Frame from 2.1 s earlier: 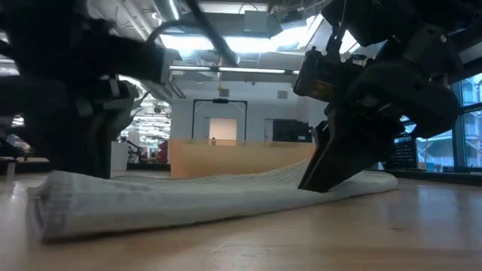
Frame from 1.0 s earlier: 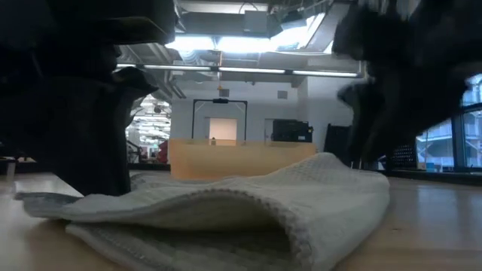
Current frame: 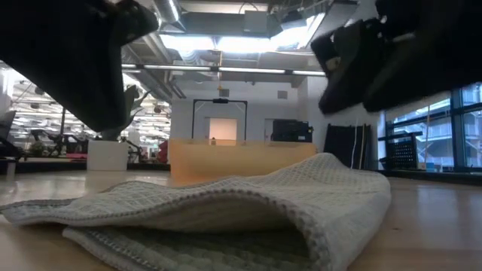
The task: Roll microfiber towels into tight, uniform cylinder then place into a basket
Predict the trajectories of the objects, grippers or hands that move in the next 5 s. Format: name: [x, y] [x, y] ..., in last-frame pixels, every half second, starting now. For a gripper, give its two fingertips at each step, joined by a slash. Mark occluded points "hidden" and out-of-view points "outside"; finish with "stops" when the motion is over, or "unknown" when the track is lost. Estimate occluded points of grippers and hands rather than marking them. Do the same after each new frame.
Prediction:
white waffle-weave towel: [227, 215] [227, 215] [227, 215] [227, 214] [225, 203] [238, 195] [268, 193] [309, 196] [349, 199] [350, 194] [359, 180]
robot's left gripper: [119, 129]/[108, 132] [92, 123]/[79, 126] [92, 123]/[79, 126] [122, 124]/[113, 128] [119, 124]/[109, 128] [121, 123]/[111, 127] [155, 125]/[144, 129] [178, 123]/[168, 126] [233, 87]/[227, 86] [277, 37]/[274, 28] [275, 42]/[273, 32]
robot's right gripper: [373, 103]/[329, 107] [377, 177]/[296, 160] [421, 269]/[300, 218] outside/[295, 239] [298, 242]/[296, 240] [310, 184]/[310, 184] [456, 229]/[454, 229] outside [456, 148]/[454, 149] [411, 146]/[410, 146] [383, 134]/[383, 134]

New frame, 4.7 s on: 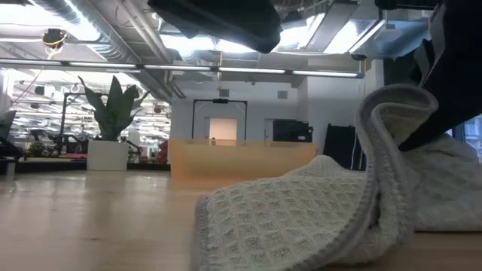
white waffle-weave towel: [346, 192] [368, 172] [369, 165] stops
robot's left gripper: [275, 41]/[274, 31] [276, 46]/[275, 37] [262, 130]/[253, 136] [273, 136]/[266, 146] [273, 140]/[264, 158] [269, 158]/[258, 179] [265, 158]/[251, 180] [271, 161]/[259, 182] [258, 168]/[244, 189] [263, 173]/[253, 194] [266, 174]/[263, 182]
robot's right gripper: [401, 148]/[401, 148] [390, 138]/[391, 138] [373, 115]/[373, 115] [372, 114]/[373, 114] [364, 115]/[364, 116] [363, 116]/[363, 116] [363, 116]/[364, 116] [364, 116]/[364, 117] [364, 116]/[364, 117] [367, 118]/[367, 118] [368, 118]/[368, 119]

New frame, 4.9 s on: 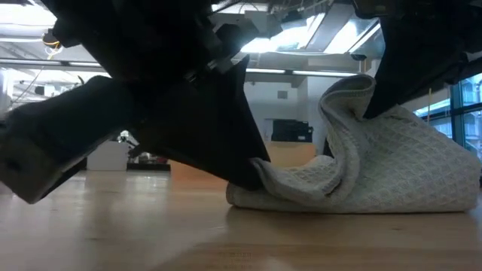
white waffle-weave towel: [369, 163] [366, 153] [362, 149] [358, 168] [356, 182] [352, 192] [349, 193] [345, 193] stops
robot's left gripper: [267, 169]/[260, 185] [256, 164]/[256, 165] [251, 155]/[251, 155] [237, 171]/[237, 171] [232, 185]/[232, 185] [229, 187]/[229, 187] [227, 187]/[227, 187] [227, 186]/[227, 186] [229, 185]/[229, 185] [229, 184]/[233, 186] [214, 123]/[217, 121]
robot's right gripper: [368, 118]/[368, 118] [421, 136]/[421, 136] outside [480, 163]/[480, 163] [469, 182]/[468, 182] [479, 200]/[470, 197] [449, 149]/[429, 153] [398, 124]/[374, 132] [423, 218]/[390, 204] [419, 222]/[384, 209] [430, 201]/[390, 194]

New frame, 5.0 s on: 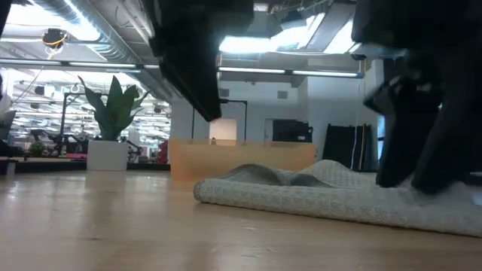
white waffle-weave towel: [345, 196] [345, 196] [345, 196] [341, 194] [330, 190] [335, 181] [352, 171] [355, 168] [371, 167] [389, 166] [409, 162]
robot's left gripper: [214, 123]/[217, 121] [204, 87]/[206, 83] [201, 85]/[202, 81] [201, 85]/[202, 81] [201, 85]/[202, 81] [201, 85]/[202, 82] [199, 97]/[200, 95] [202, 100]/[203, 97] [205, 101]/[206, 98] [212, 110]/[214, 109] [254, 101]/[257, 99]
robot's right gripper: [430, 201]/[390, 194] [454, 175]/[396, 168] outside/[418, 184] [480, 245]/[414, 218] [412, 237]/[407, 233] [404, 170]/[402, 171] [380, 133]/[380, 133] [369, 143]/[370, 143] [387, 145]/[389, 144] [405, 145]/[407, 144] [453, 124]/[453, 125]

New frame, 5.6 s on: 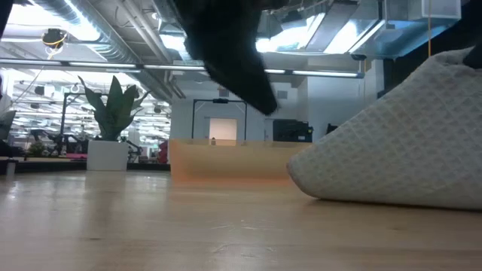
white waffle-weave towel: [414, 146] [419, 154] [421, 156] [420, 156] [408, 151] [393, 162] [405, 167] [419, 170] [421, 178] [423, 185] [423, 186]
robot's left gripper: [270, 110]/[272, 108] [292, 149]/[293, 152] [315, 164]/[316, 169] [314, 184]/[316, 189] [289, 159]/[289, 159] [268, 130]/[268, 130] [326, 143]/[326, 143] [363, 114]/[363, 114] [359, 156]/[359, 156] [359, 169]/[359, 169] [351, 173]/[351, 173]
robot's right gripper: [479, 65]/[478, 68] outside outside outside outside [449, 130]/[448, 131] [430, 142]/[430, 142] outside outside outside outside

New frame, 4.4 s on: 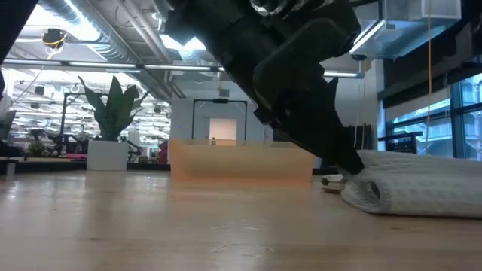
white waffle-weave towel: [423, 185] [423, 185] [422, 186] [421, 187] [420, 188] [418, 189] stops
robot's left gripper: [359, 169]/[360, 169] [352, 173]/[352, 173] [352, 173]/[352, 173] [352, 173]/[352, 173] [352, 172]/[352, 172] [345, 166]/[351, 167] [378, 136]/[381, 137] [379, 193]/[383, 199] [376, 195]/[380, 200] [374, 199]/[379, 203] [376, 201]/[380, 205]
robot's right gripper: outside outside outside [469, 151]/[444, 154] [480, 205]/[454, 203] outside/[456, 204] outside/[458, 205] outside/[477, 190] outside outside outside/[480, 211]

